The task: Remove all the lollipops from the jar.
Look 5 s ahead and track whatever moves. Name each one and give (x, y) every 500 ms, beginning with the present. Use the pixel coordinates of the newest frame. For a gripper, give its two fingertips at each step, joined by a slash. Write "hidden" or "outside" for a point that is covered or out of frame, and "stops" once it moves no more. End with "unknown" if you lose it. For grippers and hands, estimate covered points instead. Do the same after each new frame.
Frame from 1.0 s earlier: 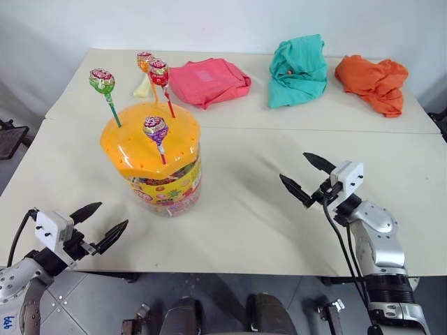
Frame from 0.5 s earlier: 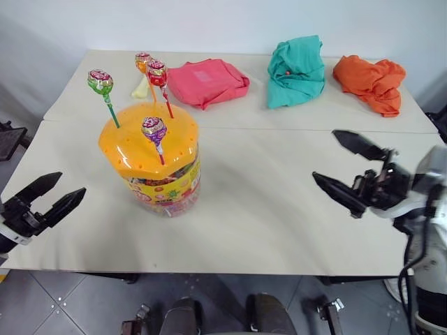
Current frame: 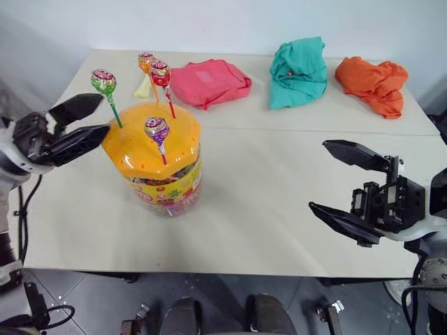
green lollipop: (105, 91) (105, 91) (91, 126) (77, 162) (74, 178) (72, 180) (71, 181) (76, 178) (70, 182) stops
purple lollipop: (156, 135) (156, 135) (153, 136) (151, 137) (150, 138) (145, 142) (141, 137) (280, 101) (332, 180) (307, 170) hidden
red lollipop: (161, 82) (161, 82) (157, 82) (153, 82) (154, 83) (150, 84) (147, 84) (158, 83) (143, 84) (146, 81) (150, 61)
orange lollipop: (147, 70) (147, 70) (143, 70) (138, 71) (137, 71) (133, 73) (131, 73) (141, 71) (128, 74) (133, 72) (131, 72)
left gripper: (104, 96)/(111, 126) (131, 103)/(131, 111) (105, 133)/(110, 140) (78, 163)/(89, 169) (53, 168)/(65, 179) (63, 153)/(70, 172) (68, 144)/(73, 167) (85, 156)/(89, 182) (88, 165)/(95, 190) (66, 149)/(76, 169) (66, 145)/(77, 165)
right gripper: (309, 203)/(323, 142) (300, 199)/(314, 142) (273, 192)/(283, 139) (245, 186)/(252, 135) (208, 181)/(210, 136) (168, 169)/(172, 146) (142, 156)/(147, 147) (273, 120)/(279, 112) (324, 176)/(327, 166) (241, 111)/(246, 89) (184, 88)/(190, 76)

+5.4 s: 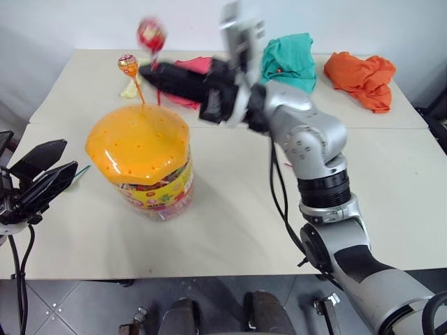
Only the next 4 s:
green lollipop: (72, 181) (74, 180) (75, 179) (70, 182) (64, 184) (62, 185) (66, 184) (69, 183) (73, 181)
red lollipop: (153, 46) (329, 151) (353, 180) (338, 169) (332, 169) (328, 169) (332, 169) (335, 169) (339, 170)
orange lollipop: (131, 73) (138, 72) (136, 72) (133, 72) (126, 74) (136, 85) (227, 131) (318, 178) (353, 198)
left gripper: (67, 141)/(78, 163) (106, 167)/(110, 197) (103, 168)/(107, 196) (56, 142)/(65, 162) (57, 147)/(67, 166) (62, 152)/(73, 170) (85, 159)/(90, 184) (108, 167)/(107, 198) (115, 167)/(113, 199)
right gripper: (138, 70)/(145, 66) (324, 162)/(329, 157) (340, 184)/(345, 174) (264, 135)/(270, 114) (168, 111)/(180, 94) (127, 101)/(138, 90) (220, 143)/(228, 134) (314, 184)/(319, 178) (350, 204)/(353, 196)

